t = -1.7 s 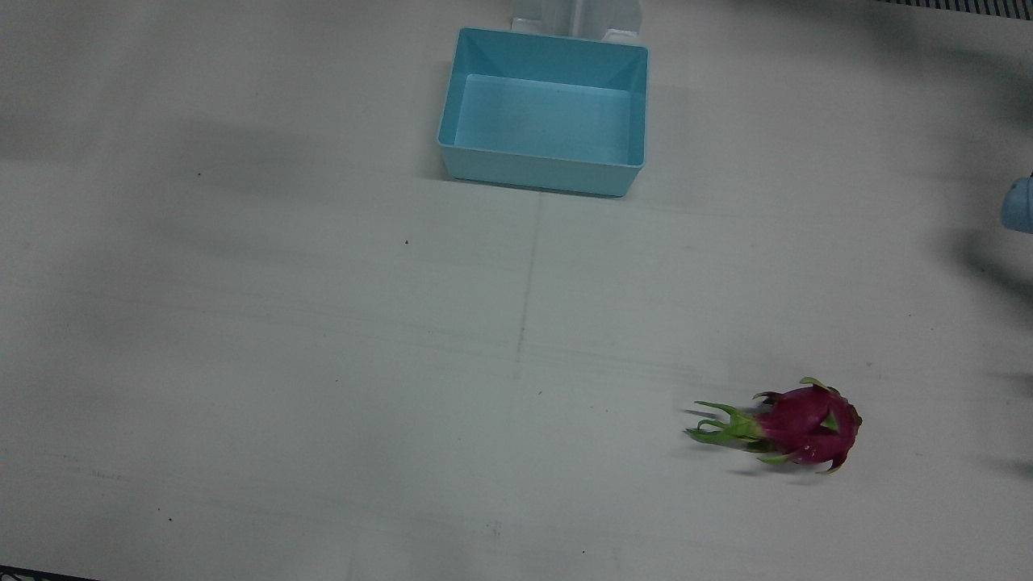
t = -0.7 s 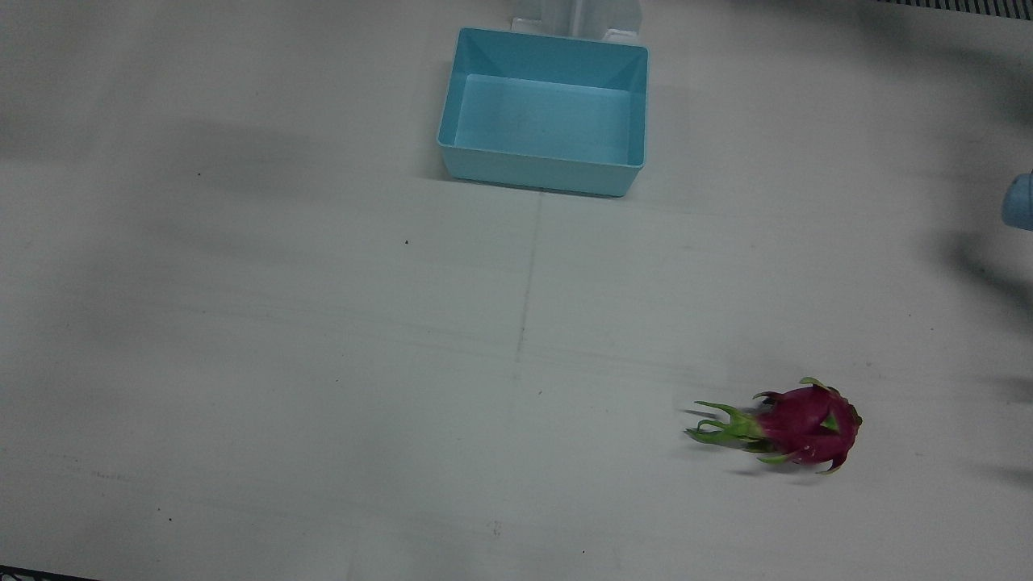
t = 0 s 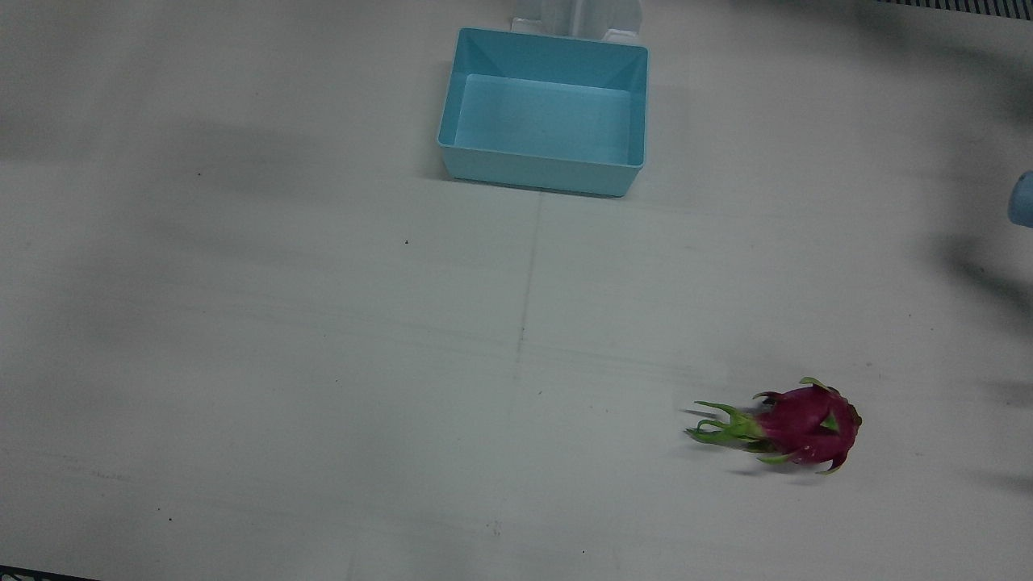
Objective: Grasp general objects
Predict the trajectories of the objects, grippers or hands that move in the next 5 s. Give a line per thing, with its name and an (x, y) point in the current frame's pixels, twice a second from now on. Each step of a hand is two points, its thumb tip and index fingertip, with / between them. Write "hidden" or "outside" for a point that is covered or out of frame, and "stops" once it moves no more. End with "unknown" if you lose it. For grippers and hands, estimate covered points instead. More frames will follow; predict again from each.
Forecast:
white five-fingered robot hand: outside outside outside outside outside (881, 297)/(936, 468) (859, 327)/(920, 501) (838, 331)/(899, 505) (823, 333)/(881, 508) (815, 335)/(869, 510) (797, 338)/(851, 508)

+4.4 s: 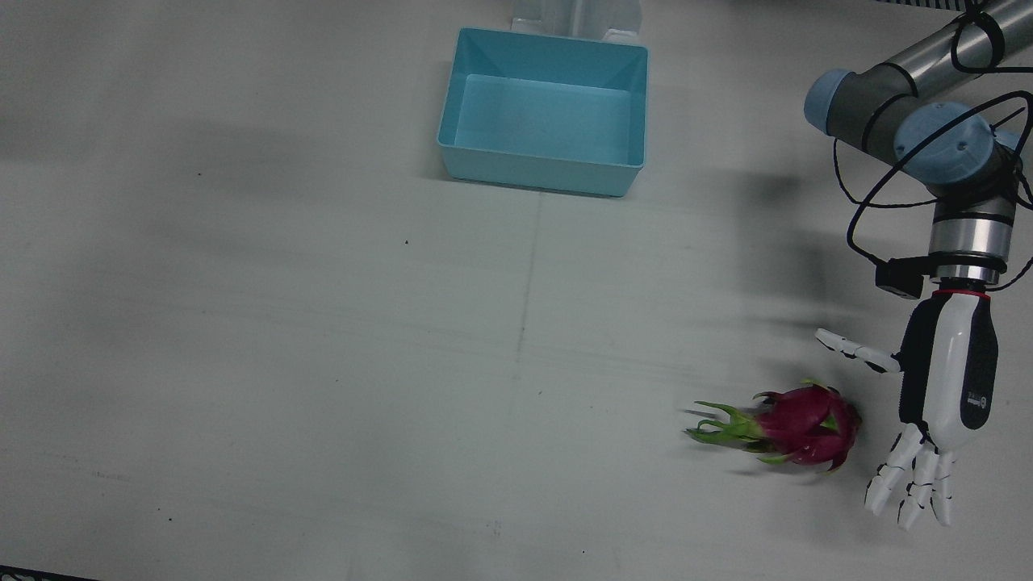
pink dragon fruit: (791, 426) (791, 426) (791, 426) (791, 426) (791, 426) (791, 426) (791, 426) (791, 426) (791, 414) (792, 405) (768, 382)
white five-fingered robot hand: (818, 334)/(872, 510) (800, 337)/(854, 508) (781, 340)/(836, 507) (783, 344)/(839, 508) (779, 345)/(831, 503) (775, 346)/(822, 497) (771, 348)/(813, 490) (768, 355)/(799, 475) (771, 374)/(800, 452) (768, 375)/(801, 442) (747, 346)/(773, 420)

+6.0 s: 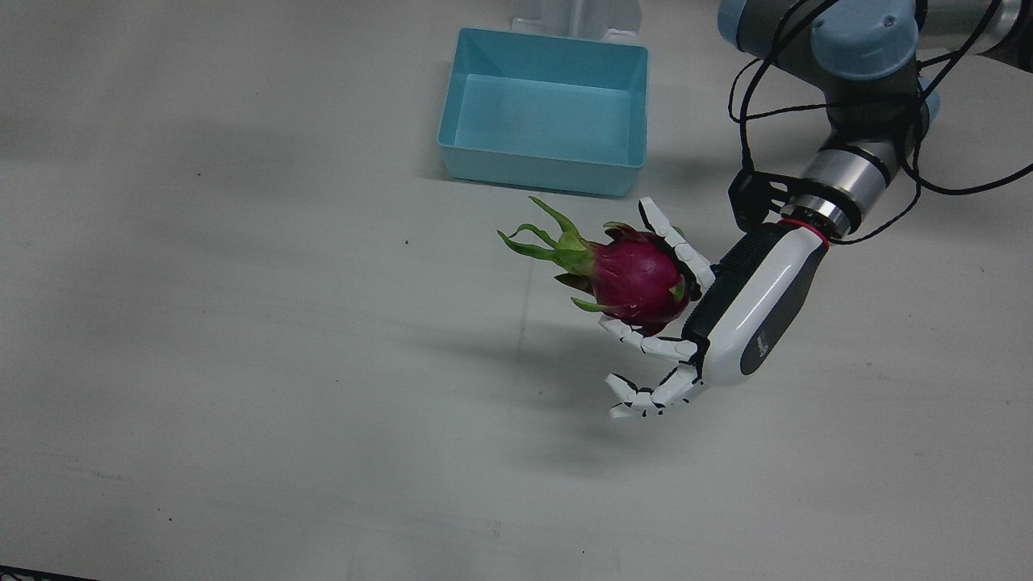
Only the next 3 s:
pink dragon fruit: (621, 273) (560, 175) (525, 107) (491, 39) (475, 10) stops
white five-fingered robot hand: (644, 202)/(604, 321) (601, 100)/(535, 222) (566, 59)/(495, 144) (531, 17)/(455, 66) (511, 0)/(433, 29) (503, 0)/(424, 20) (494, 0)/(414, 12)

